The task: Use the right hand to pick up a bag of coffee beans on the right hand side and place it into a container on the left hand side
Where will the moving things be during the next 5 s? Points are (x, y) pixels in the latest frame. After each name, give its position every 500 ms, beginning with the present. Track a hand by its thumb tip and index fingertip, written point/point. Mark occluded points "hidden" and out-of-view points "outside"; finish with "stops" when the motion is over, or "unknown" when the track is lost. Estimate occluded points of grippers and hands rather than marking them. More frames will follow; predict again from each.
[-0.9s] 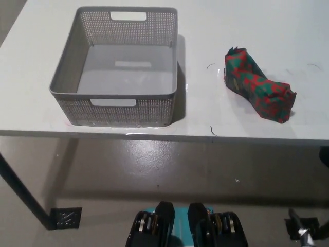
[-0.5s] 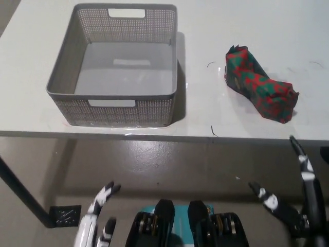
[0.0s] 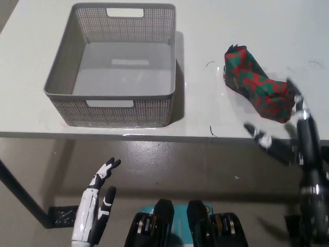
red and green coffee bag: (259, 85) (259, 85) (259, 85) (259, 85) (259, 85) (259, 85) (266, 84) (272, 78) (264, 72) (228, 45) (179, 22)
left robot hand: (113, 188)/(120, 161) (113, 206)/(120, 181) (115, 216)/(123, 190) (115, 223)/(124, 194) (111, 229)/(121, 198) (102, 240)/(114, 209) (87, 245)/(99, 225) (80, 246)/(91, 233) (78, 246)/(89, 235) (82, 246)/(94, 226) (91, 246)/(104, 217)
right robot hand: (245, 125)/(288, 79) (237, 74)/(264, 15) (220, 52)/(239, 3) (218, 59)/(233, 17) (224, 79)/(239, 41) (233, 95)/(243, 60) (245, 94)/(249, 67) (257, 90)/(257, 63) (255, 84)/(261, 57) (224, 53)/(236, 28) (174, 23)/(187, 4)

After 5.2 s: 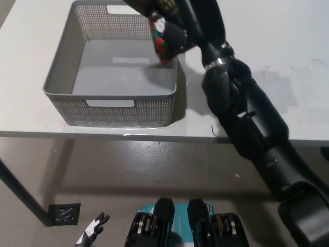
red and green coffee bag: (161, 18) (123, 22) (115, 78) (113, 75) stops
left robot hand: (95, 246)/(108, 216) (105, 246)/(121, 218) (113, 246)/(130, 219) (116, 246)/(131, 224) (113, 246)/(127, 225) (105, 244)/(118, 219) (93, 235)/(104, 208) (89, 234)/(101, 206) (85, 221)/(96, 194) (91, 197)/(101, 170) (100, 191)/(104, 167)
right robot hand: (154, 15)/(167, 0) (116, 15)/(126, 0) (97, 41)/(112, 0) (108, 47)/(129, 0) (141, 59)/(169, 2) (184, 118)/(216, 43) (207, 218)/(239, 142) (210, 234)/(238, 170) (218, 242)/(250, 187) (234, 228)/(267, 178) (237, 224)/(269, 173)

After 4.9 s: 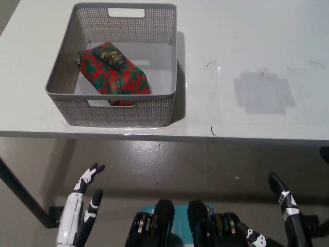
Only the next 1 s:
left robot hand: (100, 190)/(104, 166) (103, 193)/(103, 169) (103, 178)/(103, 154)
right robot hand: (238, 224)/(271, 174) (231, 223)/(262, 170) (225, 213)/(258, 160)

